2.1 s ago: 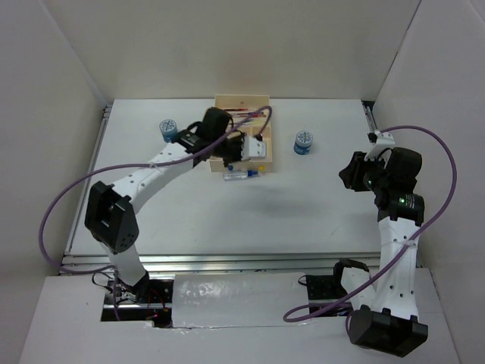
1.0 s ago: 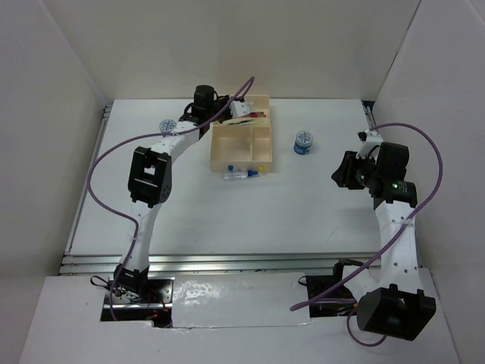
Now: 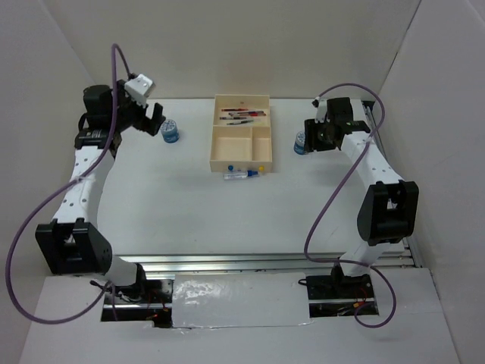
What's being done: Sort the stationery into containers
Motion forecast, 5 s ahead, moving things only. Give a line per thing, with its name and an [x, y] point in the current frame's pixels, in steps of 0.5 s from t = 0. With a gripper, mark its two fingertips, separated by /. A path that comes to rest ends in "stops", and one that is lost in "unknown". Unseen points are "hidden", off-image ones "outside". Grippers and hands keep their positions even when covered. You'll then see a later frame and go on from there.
blue jar with patterned lid: [303, 143] [303, 143] [303, 143] [303, 143] [303, 143] [303, 143] [305, 143] [301, 141] [282, 135] [240, 134] [239, 143]
robot's left gripper: [143, 102]/[165, 117] [121, 161]/[144, 166] [116, 157]/[139, 161] [119, 160]/[141, 163] [120, 164]/[143, 166] [121, 164]/[144, 167] [122, 166]/[144, 169] [122, 167]/[144, 169] [121, 166]/[144, 169] [120, 167]/[142, 170] [118, 169]/[141, 171]
robot's right gripper: [305, 149]/[317, 147] [323, 121]/[323, 121] [317, 123]/[335, 127] [290, 130]/[311, 128] [291, 138]/[312, 134] [294, 140]/[315, 136] [299, 139]/[315, 137] [297, 139]/[313, 137] [278, 127]/[294, 121] [234, 133]/[248, 123] [235, 144]/[248, 134]

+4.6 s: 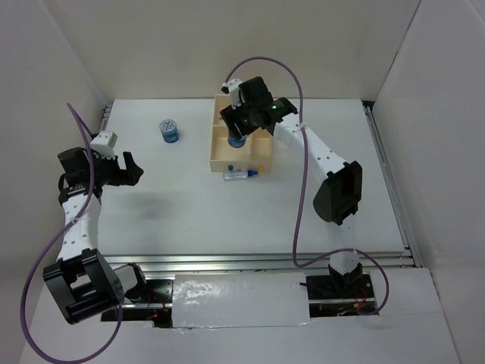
blue jar with patterned lid: [236, 136] [239, 145] [242, 153] stops
robot's left gripper: [119, 167]/[142, 170] [118, 170]/[141, 172] [118, 171]/[141, 173] [120, 165]/[141, 166] [140, 128]/[159, 129] [161, 120]/[179, 122] [155, 123]/[174, 124] [157, 122]/[176, 124] [157, 122]/[177, 124] [163, 126]/[183, 128] [162, 127]/[180, 127]
robot's right gripper: [232, 134]/[247, 124] [235, 144]/[248, 134] [235, 154]/[248, 145] [233, 158]/[248, 147] [239, 157]/[257, 145] [265, 162]/[285, 153] [264, 162]/[284, 154] stops

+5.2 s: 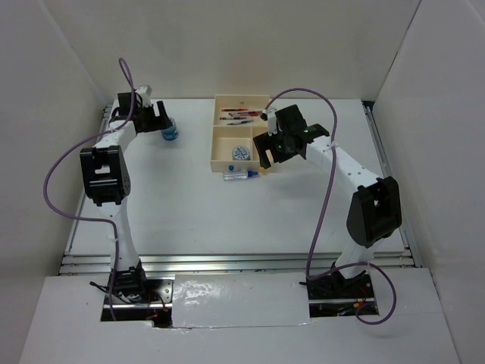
blue jar with patterned lid: [169, 129] [169, 129] [169, 129] [170, 129] [171, 129] [172, 129] [172, 129] [171, 131] [197, 122] [219, 135] [224, 139]
robot's left gripper: [153, 127]/[171, 124] [149, 126]/[167, 121] [160, 125]/[180, 126] [156, 120]/[177, 121] [158, 122]/[178, 123] [160, 126]/[179, 127] [162, 126]/[180, 128] [164, 128]/[180, 130] [185, 107]/[202, 114] [215, 132]/[229, 138] [219, 131]/[234, 138]
robot's right gripper: [261, 165]/[281, 156] [260, 167]/[280, 157] [260, 167]/[279, 158] [259, 169]/[279, 160] [259, 170]/[278, 161] [259, 170]/[278, 161] [259, 170]/[278, 161] [259, 170]/[278, 161] [268, 173]/[288, 165] stops

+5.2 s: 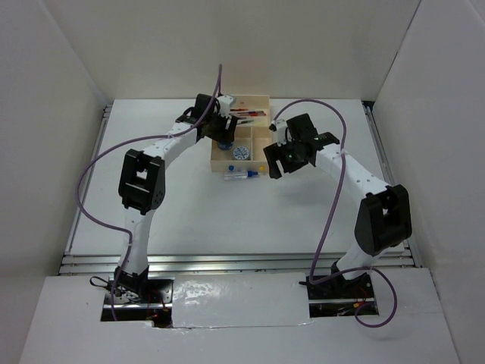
clear bottle with blue cap: [240, 175] [240, 175] [240, 175] [240, 175] [240, 177] [238, 183] [236, 186] [246, 164] [264, 138] [259, 140] [257, 146]
robot's left gripper: [218, 132]/[233, 139] [209, 111]/[229, 119] [180, 119]/[201, 123] [178, 123]/[198, 126] [175, 125]/[194, 129] [171, 125]/[190, 128] [169, 124]/[188, 127] [164, 128]/[184, 130] [158, 137]/[179, 136] stops
robot's right gripper: [270, 176]/[287, 167] [251, 181]/[259, 171] [238, 189]/[244, 178] [237, 188]/[243, 172] [235, 189]/[240, 171] [234, 191]/[237, 179] [235, 204]/[236, 196] [247, 146]/[254, 142] [257, 138]/[266, 138] [255, 141]/[263, 142] [250, 141]/[267, 141]

